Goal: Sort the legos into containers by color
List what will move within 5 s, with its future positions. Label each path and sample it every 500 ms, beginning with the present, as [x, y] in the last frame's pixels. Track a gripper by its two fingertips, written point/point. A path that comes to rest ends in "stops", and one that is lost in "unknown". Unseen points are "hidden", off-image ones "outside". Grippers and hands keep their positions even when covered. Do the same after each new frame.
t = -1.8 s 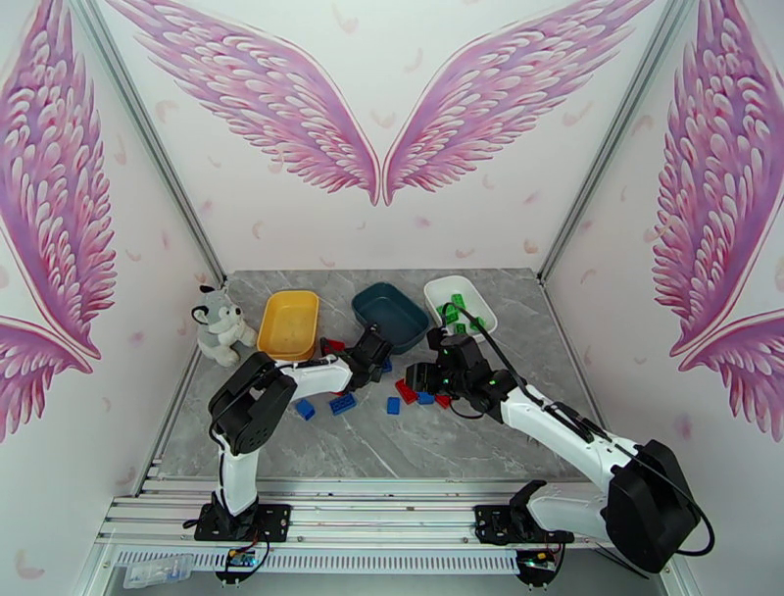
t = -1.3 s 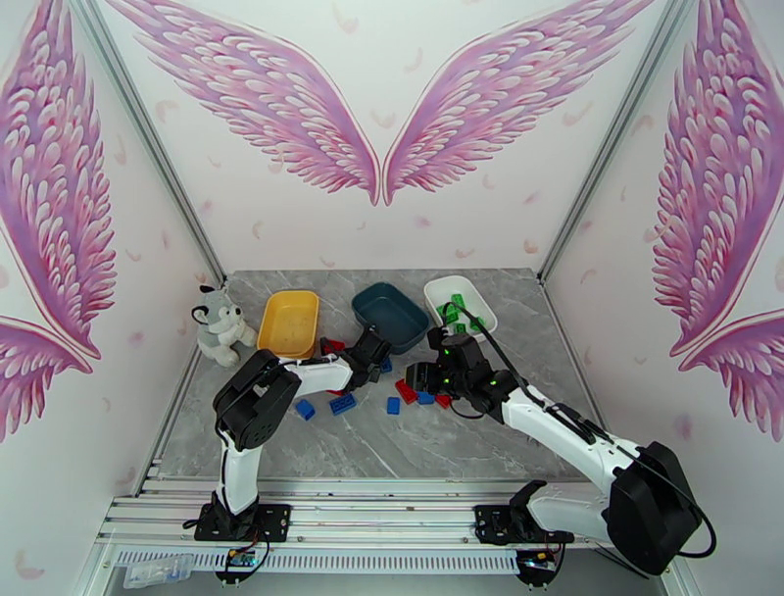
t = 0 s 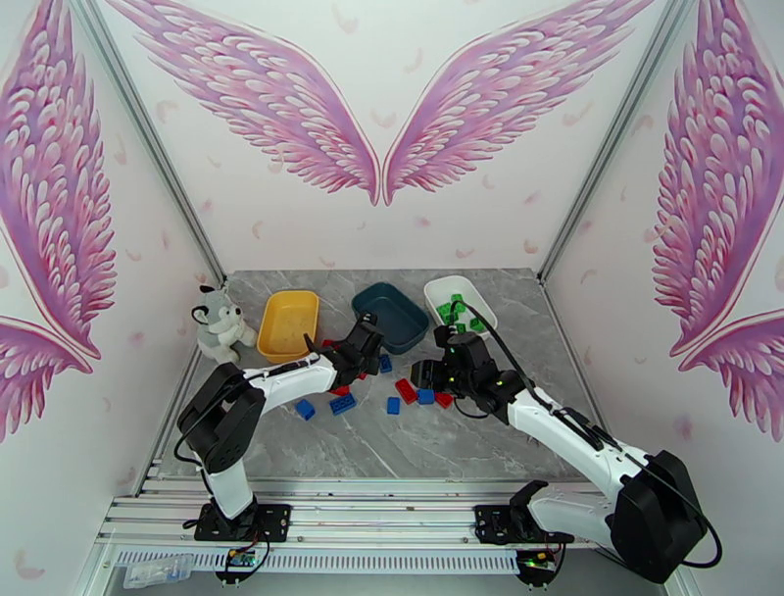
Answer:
left gripper: [363, 364]/[376, 373] [360, 373]/[374, 384] [364, 372]/[375, 383] [364, 371]/[373, 380] [385, 352]/[393, 359] [453, 316]/[453, 327] [461, 307]/[461, 323] [407, 323]/[407, 340] [363, 344]/[363, 363] [351, 366]/[350, 385] [356, 369]/[354, 389]
right gripper: [414, 384]/[414, 365] [414, 384]/[414, 365] [414, 384]/[414, 365] [414, 384]/[414, 365] [424, 378]/[428, 361] [459, 370]/[466, 353] [457, 372]/[462, 354] [426, 384]/[429, 365] [404, 389]/[405, 371] [400, 387]/[400, 368] [392, 392]/[392, 374]

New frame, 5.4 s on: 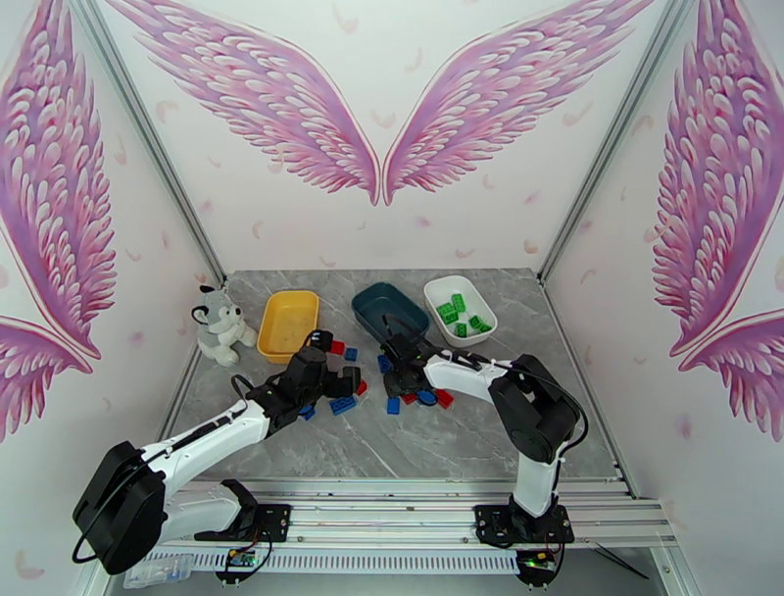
long red lego brick: [405, 391] [403, 382] [398, 340] [397, 316] [407, 329] [407, 329] [407, 329] [407, 329] [407, 329] [407, 329] hidden
right gripper: [391, 395]/[392, 378] [393, 385]/[396, 373] [390, 342]/[395, 332] [388, 317]/[392, 305] [401, 332]/[399, 315] [420, 383]/[418, 364] [433, 421]/[432, 401] [424, 410]/[426, 392] [426, 402]/[431, 389] [428, 402]/[432, 390] [414, 352]/[418, 340]

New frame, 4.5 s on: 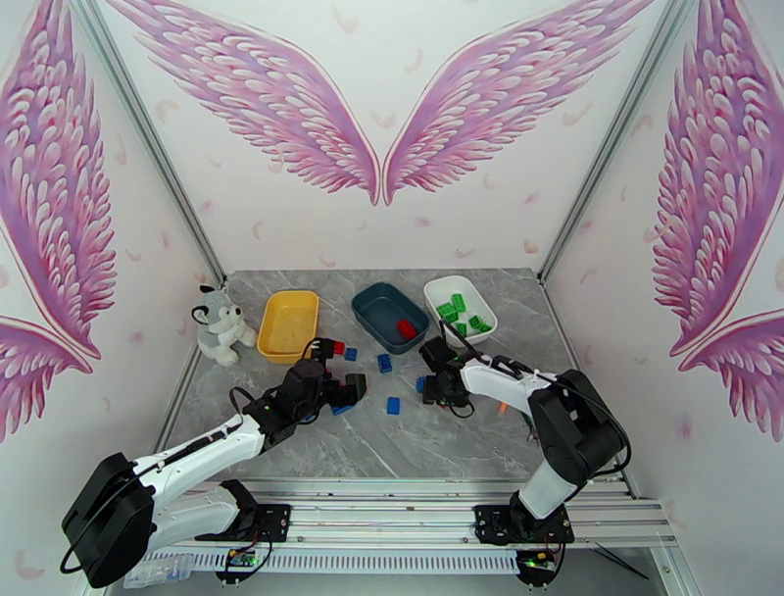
square red lego brick: [441, 399] hidden [385, 310] hidden [381, 303] stops
left gripper: [364, 378]/[363, 397] [358, 373]/[357, 393] [350, 367]/[349, 387] [331, 358]/[335, 377] [296, 355]/[305, 371] [272, 357]/[283, 370] [273, 356]/[284, 370] [276, 354]/[287, 369] [290, 354]/[300, 370] [297, 356]/[305, 373] [303, 358]/[310, 376]
right gripper: [428, 402]/[432, 390] [414, 352]/[418, 340] [387, 315]/[390, 300] [354, 324]/[352, 306] [338, 364]/[330, 348] [332, 395]/[323, 382] [332, 396]/[325, 384] [332, 391]/[326, 381] [345, 343]/[339, 332] [352, 339]/[348, 324] [359, 334]/[356, 317]

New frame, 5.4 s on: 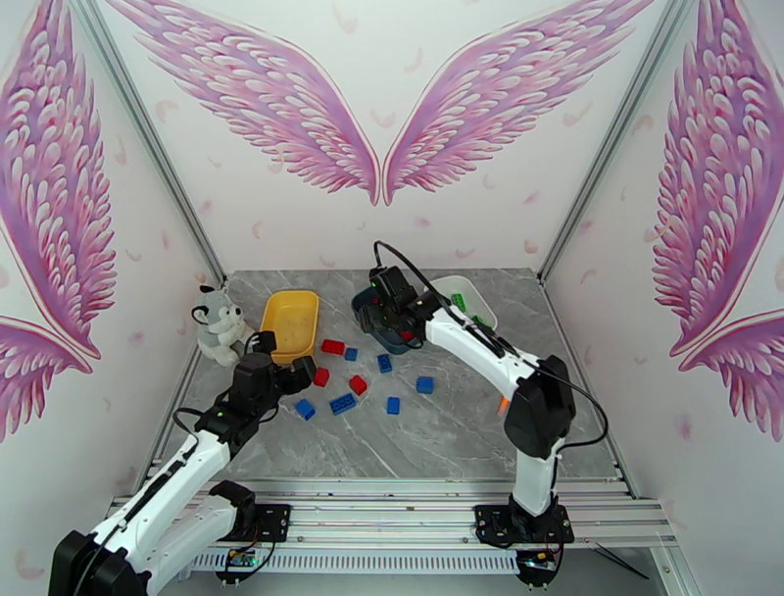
square blue lego brick: [305, 408] [305, 408] [305, 408] [305, 408] [305, 408] [305, 408] hidden [303, 340] stops
left gripper: [309, 359]/[314, 378] [309, 370]/[314, 389] [310, 381]/[315, 400] [311, 392]/[316, 411] [307, 398]/[314, 412] [302, 376]/[309, 387] [304, 329]/[312, 341] [331, 334]/[334, 352] [353, 374]/[351, 393] [361, 391]/[358, 410] [362, 404]/[358, 420]
right gripper: [365, 330]/[363, 310] [371, 357]/[369, 337] [377, 384]/[375, 363] [383, 411]/[381, 390] [383, 411]/[381, 390] [383, 411]/[380, 390] [382, 413]/[379, 392] [380, 413]/[377, 392] [384, 409]/[381, 388] stops

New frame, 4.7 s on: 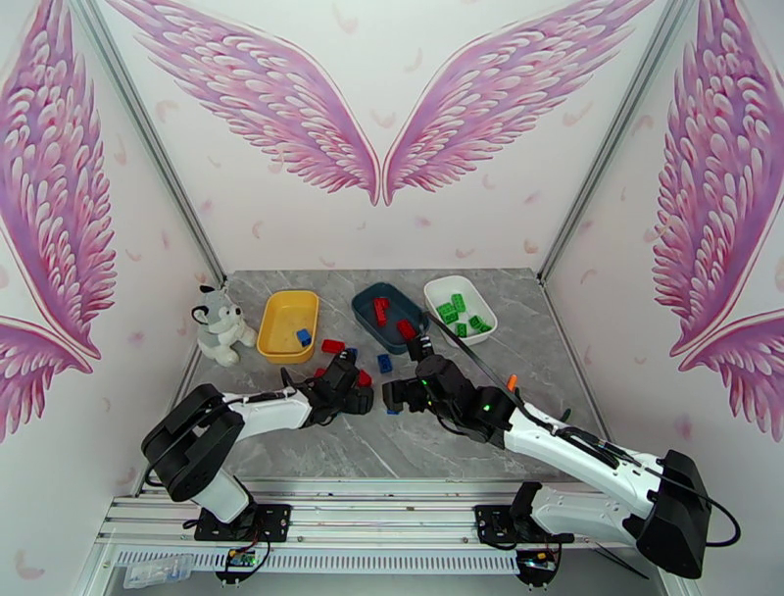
left gripper: [364, 395]/[360, 412] [361, 411]/[356, 426] [334, 376]/[334, 389] [306, 341]/[311, 352] [326, 358]/[328, 373] [358, 390]/[355, 407] [387, 414]/[380, 435] [407, 410]/[400, 430] [407, 414]/[402, 427] [392, 413]/[387, 425] [335, 358]/[337, 371]
right gripper: [387, 407]/[385, 386] [387, 407]/[385, 386] [387, 407]/[385, 386] [387, 407]/[385, 386] [397, 401]/[396, 381] [408, 394]/[410, 374] [420, 388]/[424, 368] [429, 386]/[434, 366] [432, 385]/[436, 365] [429, 387]/[433, 367] [401, 397]/[402, 377]

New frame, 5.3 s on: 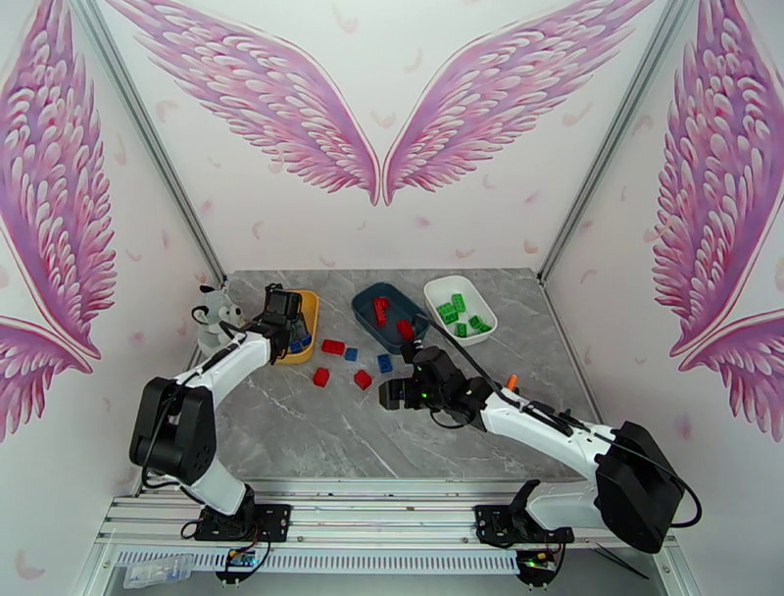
blue lego brick: [385, 363] [385, 363] hidden hidden hidden hidden hidden hidden hidden [278, 342] [278, 342]
left gripper: [296, 326]/[304, 340] [344, 324]/[344, 343] [363, 340]/[367, 356] [381, 356]/[389, 369] [374, 356]/[383, 367] [351, 345]/[357, 355] [329, 331]/[334, 343] [310, 313]/[315, 330] [292, 336]/[300, 352] [282, 349]/[292, 364] [284, 347]/[294, 362]
right gripper: [382, 406]/[381, 386] [393, 399]/[393, 379] [406, 393]/[408, 374] [419, 388]/[422, 369] [418, 389]/[421, 370] [410, 394]/[411, 376] [399, 399]/[399, 380] [386, 403]/[385, 384] [367, 410]/[361, 391] [356, 409]/[348, 391] [359, 395]/[350, 380]

